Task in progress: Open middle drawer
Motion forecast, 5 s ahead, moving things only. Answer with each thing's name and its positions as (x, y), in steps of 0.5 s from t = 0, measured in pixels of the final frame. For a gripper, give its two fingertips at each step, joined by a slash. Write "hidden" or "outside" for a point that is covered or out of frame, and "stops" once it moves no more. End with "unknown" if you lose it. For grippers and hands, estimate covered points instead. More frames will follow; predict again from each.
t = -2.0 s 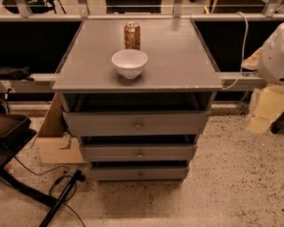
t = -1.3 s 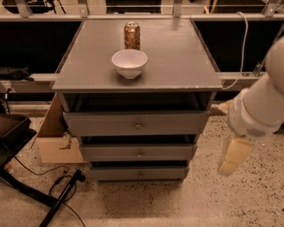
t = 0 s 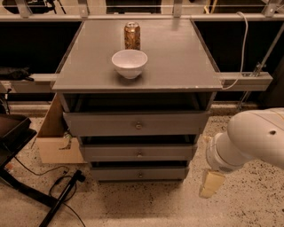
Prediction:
robot gripper: (204, 196)/(205, 138) (191, 194)/(190, 143) (177, 192)/(175, 148) (175, 187)/(173, 145) (174, 182)/(172, 144) (172, 178)/(171, 143) (169, 176)/(169, 142) (167, 176)/(167, 142) (165, 176)/(166, 143) (166, 170)/(166, 145) (167, 164)/(166, 147)

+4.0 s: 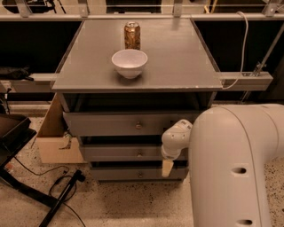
gray drawer with round knob: (139, 149) (139, 149) (139, 149) (139, 150) (139, 150) (139, 151) (139, 153) (139, 154) (139, 156) (139, 158) (139, 160)
robot gripper: (165, 176)/(166, 143) (166, 170)/(166, 145) (167, 164)/(166, 147) (167, 157)/(167, 149) (168, 157)/(167, 150) (168, 157)/(168, 151) (168, 158)/(168, 153) (168, 160)/(168, 155) (169, 163)/(169, 157) (171, 165)/(171, 160) (172, 168)/(172, 163)

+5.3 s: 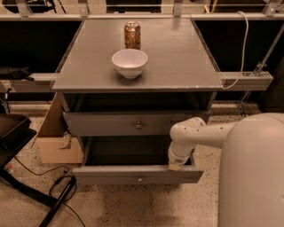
gray drawer with round knob: (139, 161) (139, 161) (139, 162) (139, 163) (139, 165) (139, 165) (139, 165) (139, 168) (139, 171) stops
robot gripper: (173, 170)/(173, 165) (173, 170)/(173, 165) (173, 170)/(173, 166) (173, 174)/(173, 162) (172, 186)/(171, 152) (171, 190)/(171, 154) (174, 199)/(173, 163) (176, 198)/(175, 176) (177, 196)/(177, 188) stops

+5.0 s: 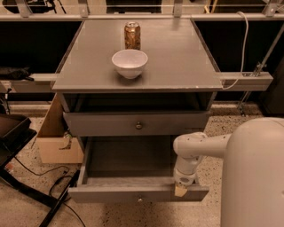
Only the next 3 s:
robot gripper: (179, 196)/(179, 188) (180, 196)/(179, 187) (181, 195)/(180, 187) (181, 195)/(181, 187) (182, 195)/(181, 187) (185, 204)/(184, 178) (189, 213)/(186, 169)

